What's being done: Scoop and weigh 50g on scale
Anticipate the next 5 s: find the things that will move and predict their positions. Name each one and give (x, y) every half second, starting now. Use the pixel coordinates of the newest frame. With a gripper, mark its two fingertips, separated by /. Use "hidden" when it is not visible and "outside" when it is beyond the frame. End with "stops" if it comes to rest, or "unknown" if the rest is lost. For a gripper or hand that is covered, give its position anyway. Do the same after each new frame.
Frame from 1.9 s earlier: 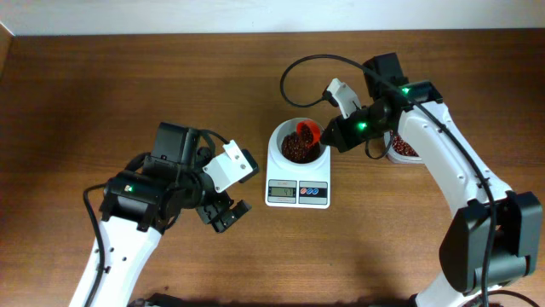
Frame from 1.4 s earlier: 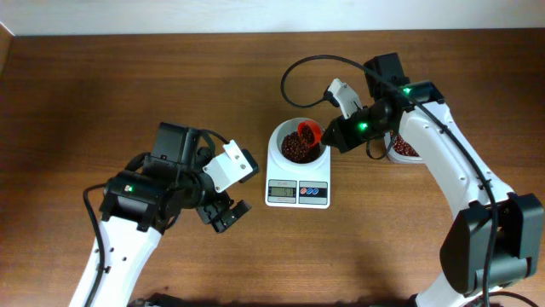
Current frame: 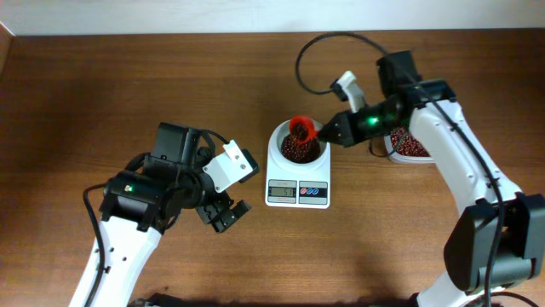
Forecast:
red measuring scoop: (310, 131) (342, 113) (404, 114) (423, 120) (428, 125) (381, 125) (335, 126) (322, 121) (320, 123) (319, 125) (317, 128)
robot's right gripper: (320, 135)/(321, 135) (356, 119)/(356, 120) (414, 124)/(414, 124) (439, 144)/(440, 144) (442, 136)/(442, 136) (417, 128)/(417, 128) (344, 129)/(344, 129) (331, 127)/(331, 127) (330, 129)/(330, 129) (338, 134)/(338, 134) (329, 138)/(330, 138)

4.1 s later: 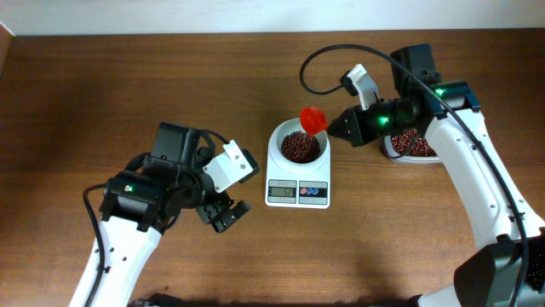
red measuring scoop: (320, 124) (318, 126) (317, 128) (315, 130) (313, 135) (313, 135) (311, 138) (307, 144) (314, 138) stops
robot's right gripper: (329, 130)/(330, 130) (339, 134)/(340, 134) (324, 137)/(324, 136) (322, 137)/(322, 137) (319, 141)/(319, 141) (319, 142)/(320, 142) (319, 144)/(319, 144) (308, 153)/(308, 153) (326, 141)/(326, 141) stops

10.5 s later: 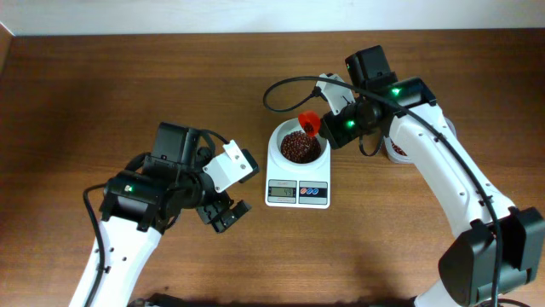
red measuring scoop: (315, 125) (315, 125) (314, 126) (329, 121) (344, 116) hidden hidden hidden (428, 193) (381, 211) (360, 227)
robot's right gripper: (321, 132)/(322, 132) (321, 132)/(322, 132) (320, 132)/(320, 132) (316, 133)/(316, 133) (340, 122)/(340, 122) (426, 135)/(426, 135) (438, 138)/(438, 138) (440, 138)/(440, 138) (439, 197)/(439, 197) (377, 223)/(377, 223) (360, 238)/(361, 238)

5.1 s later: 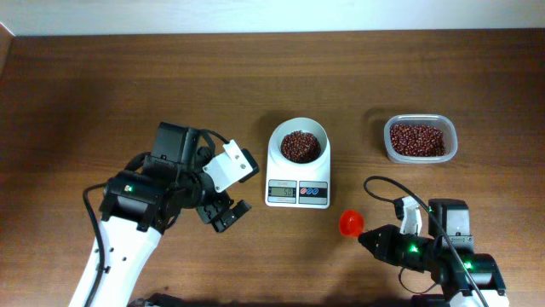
red measuring scoop: (358, 230) (368, 227) (377, 224) (382, 216) (390, 211) (391, 211) stops
robot's right gripper: (360, 238)/(361, 238) (373, 231)/(375, 232) (367, 227)/(394, 246) (384, 219)/(418, 241) (400, 200)/(438, 224) (401, 211)/(440, 236) (399, 211)/(438, 236) (398, 198)/(438, 216) (391, 200)/(430, 206) (400, 194)/(442, 194) (394, 184)/(435, 180)

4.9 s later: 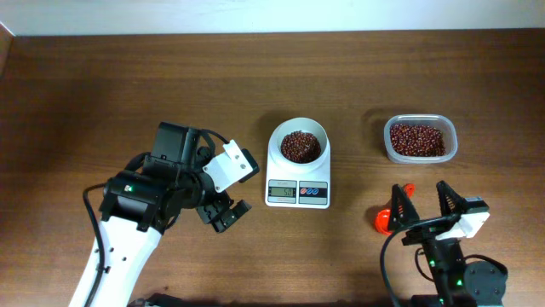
robot's left gripper: (224, 169)/(249, 208) (224, 169)/(249, 208) (224, 169)/(249, 208) (224, 169)/(249, 208) (224, 169)/(249, 208) (224, 169)/(249, 208) (224, 169)/(249, 208) (224, 169)/(249, 208) (225, 169)/(249, 208) (202, 194)/(232, 239) (189, 198)/(231, 225)

